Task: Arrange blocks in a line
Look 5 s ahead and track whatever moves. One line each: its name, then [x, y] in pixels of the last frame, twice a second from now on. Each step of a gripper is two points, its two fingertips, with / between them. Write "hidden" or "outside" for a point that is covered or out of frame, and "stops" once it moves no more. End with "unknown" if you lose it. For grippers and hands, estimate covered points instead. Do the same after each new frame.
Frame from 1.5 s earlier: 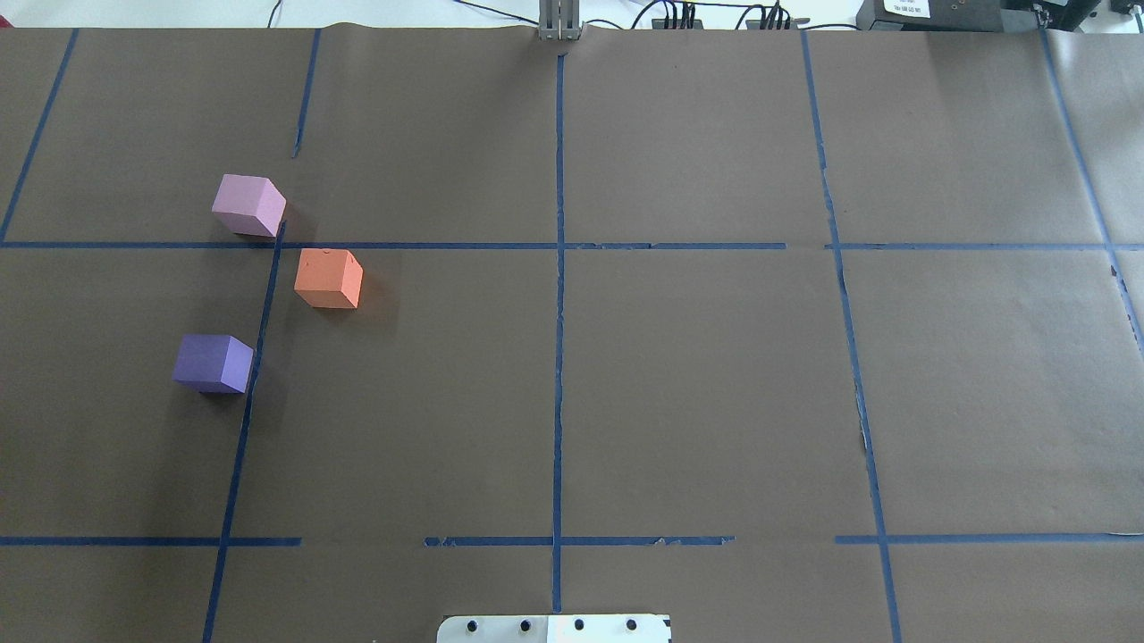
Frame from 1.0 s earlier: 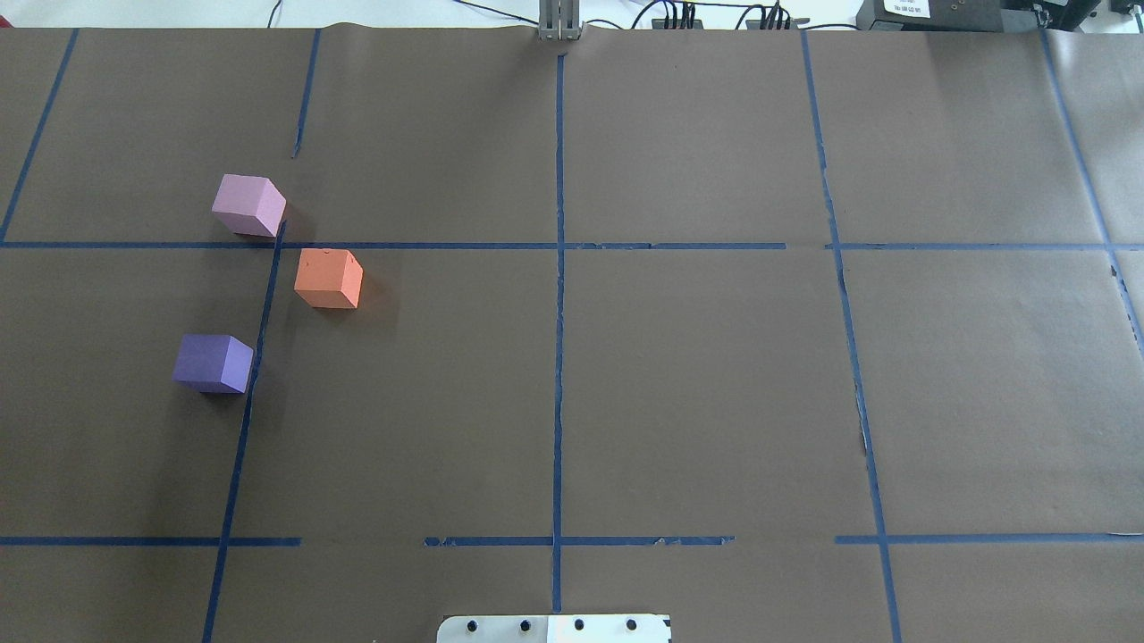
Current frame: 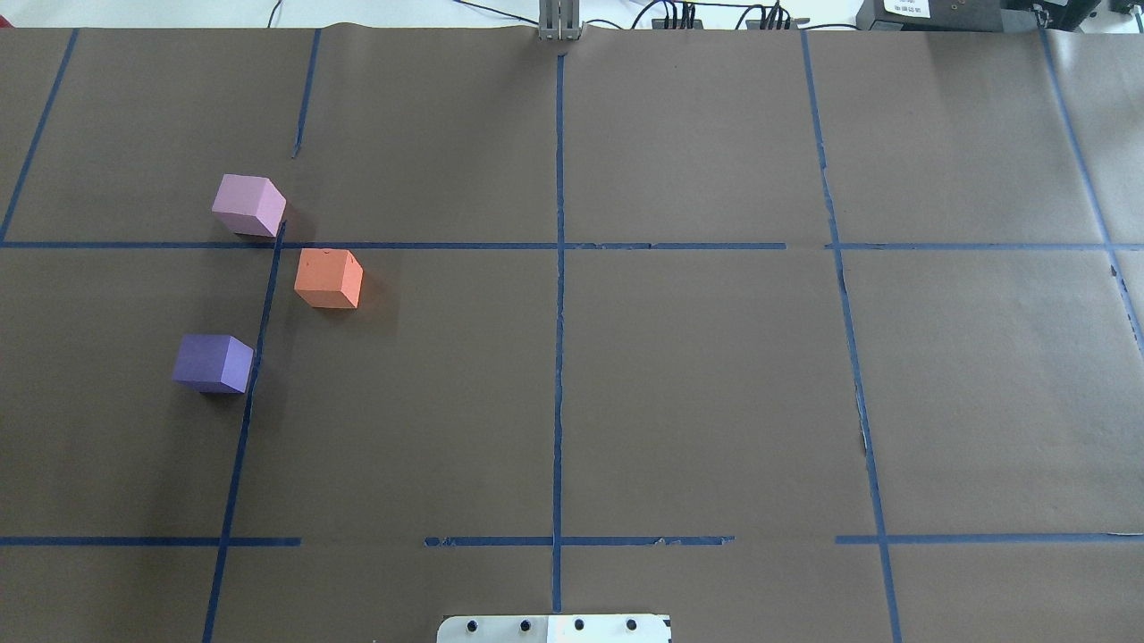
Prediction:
robot's left gripper: outside outside outside outside [42, 216]/[111, 223] [215, 232]/[281, 237] [249, 245]/[314, 243] [276, 253]/[341, 247] [290, 276]/[354, 266] [302, 296]/[364, 291] [299, 293]/[361, 289]

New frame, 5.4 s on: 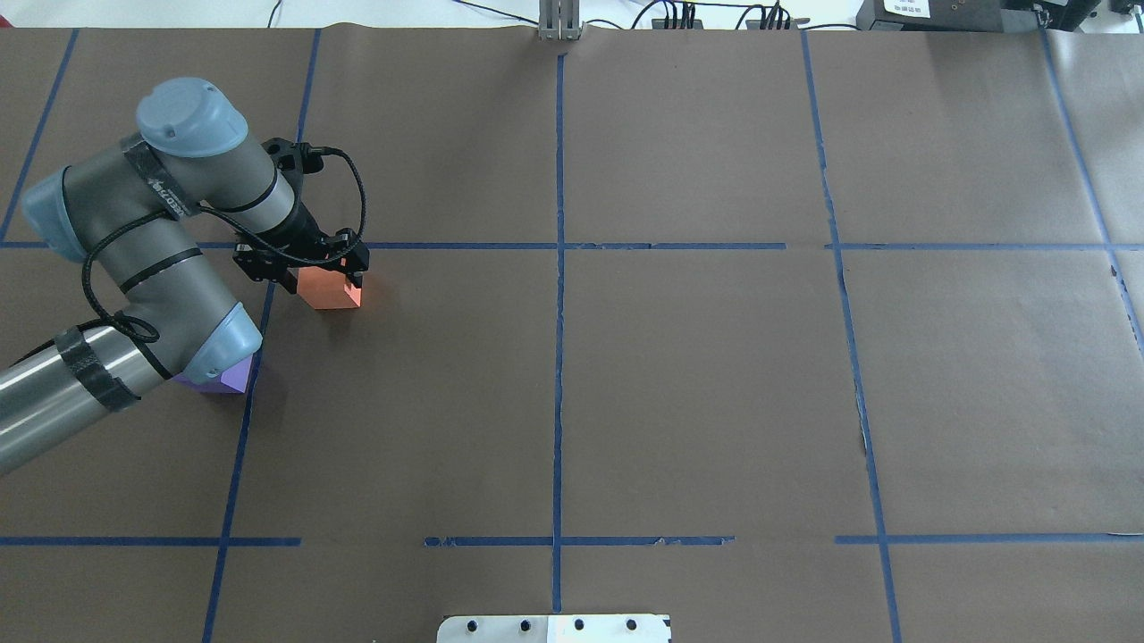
orange block: [329, 279] [329, 279] [311, 264] [247, 221] [192, 211] [201, 257] [227, 281] stops
robot's left gripper: [298, 289]/[357, 284] [304, 285]/[357, 281] [312, 276]/[352, 272] [254, 207]/[295, 204] [169, 213]/[211, 212] [188, 260]/[227, 261] [209, 283]/[247, 285] stops

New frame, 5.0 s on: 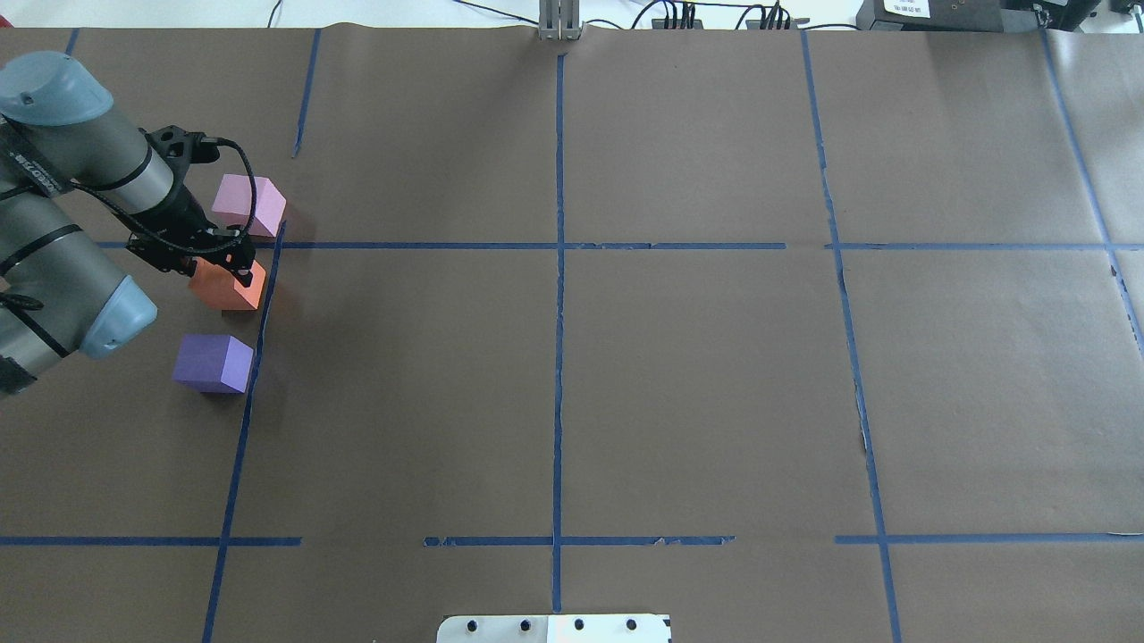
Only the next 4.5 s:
robot's left gripper: [211, 283]/[248, 283] [211, 282]/[248, 282] [196, 279]/[257, 278] [167, 235]/[232, 232] [51, 166]/[120, 168] outside outside outside outside outside

